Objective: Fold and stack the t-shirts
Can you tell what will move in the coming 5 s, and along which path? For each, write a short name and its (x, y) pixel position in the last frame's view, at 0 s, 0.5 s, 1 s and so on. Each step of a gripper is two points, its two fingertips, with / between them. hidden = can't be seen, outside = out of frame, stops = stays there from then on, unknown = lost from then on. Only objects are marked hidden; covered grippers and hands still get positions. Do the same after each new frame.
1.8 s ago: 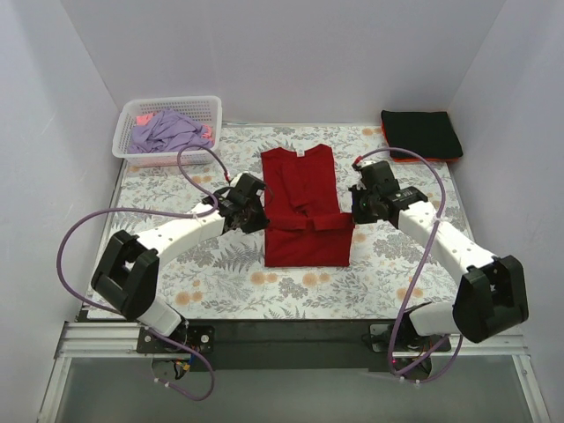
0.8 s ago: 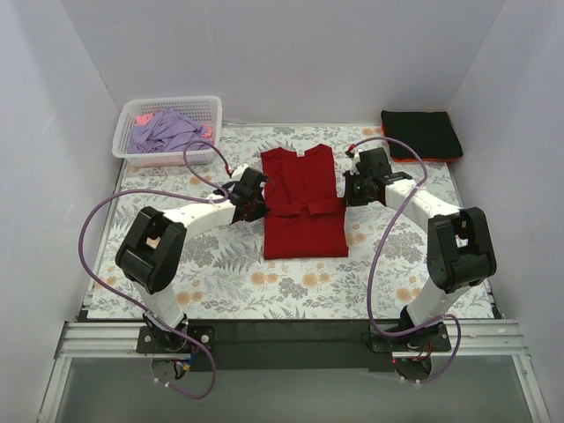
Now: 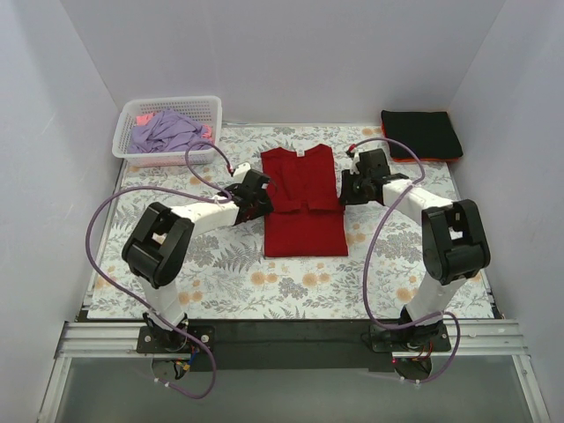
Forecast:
red t-shirt: (304, 202) (304, 202) (304, 203) (301, 207) (299, 210) stops
robot's left gripper: (257, 211)/(268, 207) (284, 223)/(285, 222) (278, 245)/(278, 245) (276, 251)/(276, 251) (274, 256)/(274, 256) (268, 249)/(269, 249) (272, 207)/(272, 207) (266, 208)/(267, 208) (280, 237)/(281, 236) (263, 264)/(264, 264) (269, 249)/(270, 249)
robot's right gripper: (340, 201)/(347, 200) (325, 204)/(325, 204) (317, 216)/(318, 216) (311, 173)/(313, 173) (278, 219)/(279, 218) (300, 185)/(302, 186) (315, 197)/(316, 198) (325, 200)/(326, 200) (319, 242)/(320, 242) (326, 259)/(327, 260) (332, 245)/(334, 246)

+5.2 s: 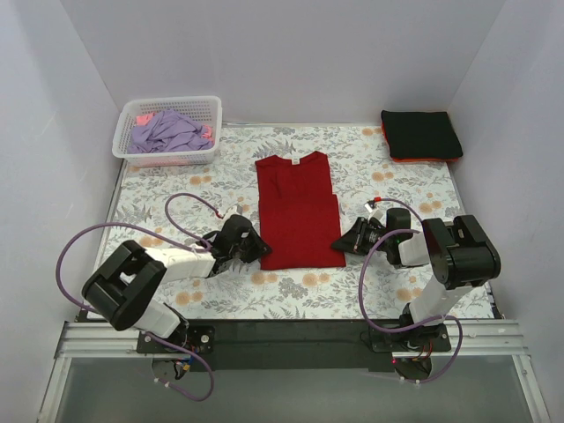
red t-shirt: (298, 211) (298, 211) (298, 211) (298, 211) (298, 211) (298, 212) (296, 214) (290, 227) (290, 280) (286, 258) (287, 252)
robot's left gripper: (269, 250)/(270, 249) (257, 248)/(268, 244) (257, 262)/(268, 260) (259, 263)/(269, 262) (268, 266)/(268, 266) (267, 266)/(268, 266) (266, 267)/(266, 267) (264, 289)/(264, 289) (259, 333)/(259, 333) (248, 279)/(248, 279) (245, 251)/(246, 251)
robot's right gripper: (332, 244)/(334, 245) (336, 246)/(343, 247) (343, 255)/(358, 255) (340, 260)/(355, 260) (338, 264)/(352, 262) (336, 261)/(347, 260) (335, 263)/(342, 263) (336, 279)/(336, 279) (341, 322)/(341, 322) (332, 264)/(332, 264) (331, 238)/(331, 238)

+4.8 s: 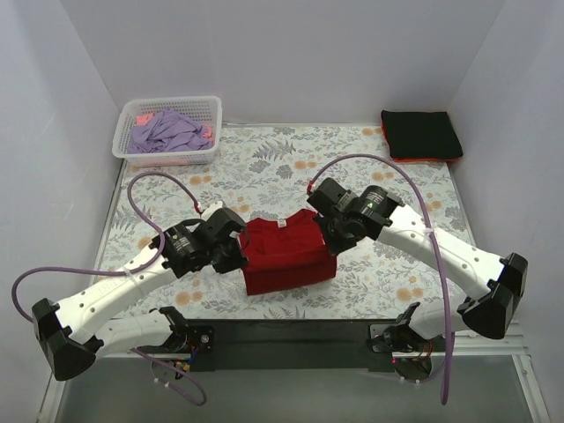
red t-shirt: (287, 254) (286, 249) (284, 246) (283, 242) stops
robot's left gripper: (246, 263)/(246, 263) (243, 239)/(243, 239) (238, 233)/(238, 233) (242, 229)/(242, 229) (230, 220)/(242, 212) (253, 222)/(258, 219) (255, 265)/(255, 265) (249, 260)/(250, 259) (255, 253)/(256, 252) (250, 265)/(251, 264) (271, 239)/(272, 238)
robot's right gripper: (333, 252)/(333, 252) (327, 229)/(327, 229) (318, 217)/(318, 217) (318, 212)/(318, 212) (317, 204)/(326, 201) (299, 213)/(306, 211) (304, 252)/(308, 252) (312, 257)/(314, 260) (271, 246)/(273, 246) (270, 257)/(273, 258) (285, 233)/(287, 234)

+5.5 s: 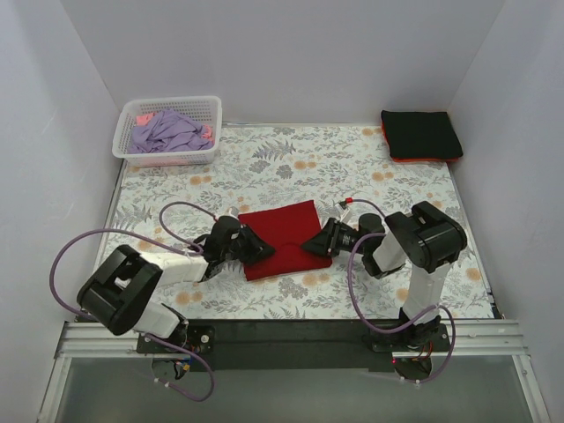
robot's left gripper: (273, 250)/(274, 250) (250, 223)/(251, 222) (249, 214)/(252, 210) (289, 213)/(305, 215) (324, 258)/(334, 268) (322, 259)/(330, 268) (324, 262)/(324, 262) (319, 256)/(319, 256) (319, 259)/(319, 259) stops
robot's right gripper: (302, 245)/(305, 247) (298, 198)/(301, 200) (313, 198)/(316, 200) (346, 194)/(363, 194) (371, 225)/(399, 229) (372, 235)/(399, 240) (369, 231)/(395, 237) (346, 245)/(365, 253) (327, 241)/(340, 253) (306, 247)/(314, 257) (311, 254)/(311, 254)

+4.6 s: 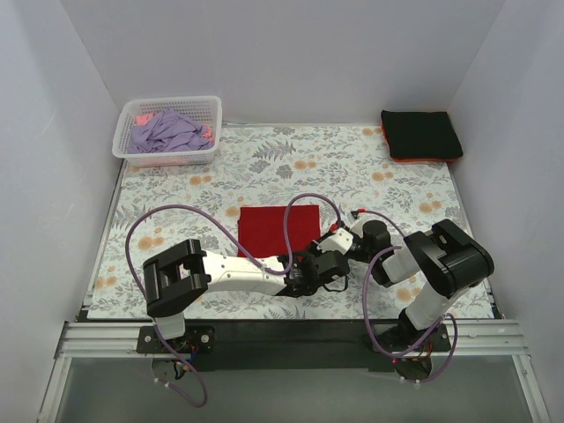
red t-shirt: (279, 237) (279, 236) (288, 222) (312, 189) (342, 162) (372, 138) (392, 127) (406, 121) (409, 127) (411, 131) (414, 131)
robot's left gripper: (317, 261)/(317, 261) (316, 261)/(318, 263) (291, 224)/(306, 231) (212, 220)/(237, 216) (209, 222)/(234, 217) (209, 227)/(234, 222) (211, 231)/(236, 226) (213, 235)/(237, 230) stops
robot's right gripper: (306, 247)/(314, 257) (311, 254)/(311, 254) (318, 234)/(319, 234) (345, 189)/(345, 188) (379, 148)/(380, 148) (402, 130)/(402, 130) (414, 115)/(414, 115) (433, 111)/(433, 111) (443, 135)/(443, 135) (444, 137)/(444, 137) (452, 127)/(453, 127)

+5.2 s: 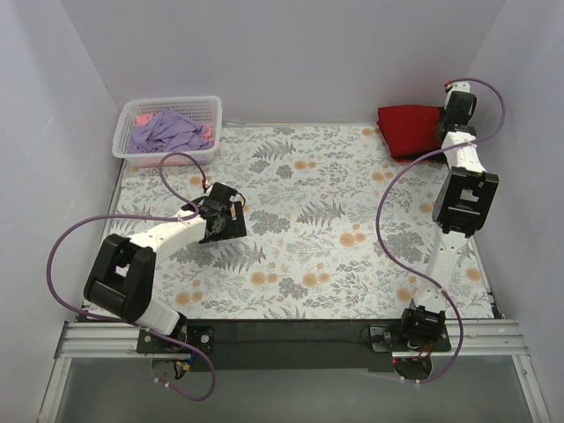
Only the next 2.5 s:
robot's left gripper: (214, 238)/(239, 234) (214, 234)/(239, 229) (202, 216)/(228, 207) (178, 220)/(204, 207) (175, 225)/(201, 211) (175, 225)/(202, 212)
robot's right gripper: (454, 128)/(456, 128) (462, 129)/(489, 133) (462, 121)/(500, 133) (420, 194)/(457, 201) (407, 220)/(441, 227) (407, 220)/(441, 226)

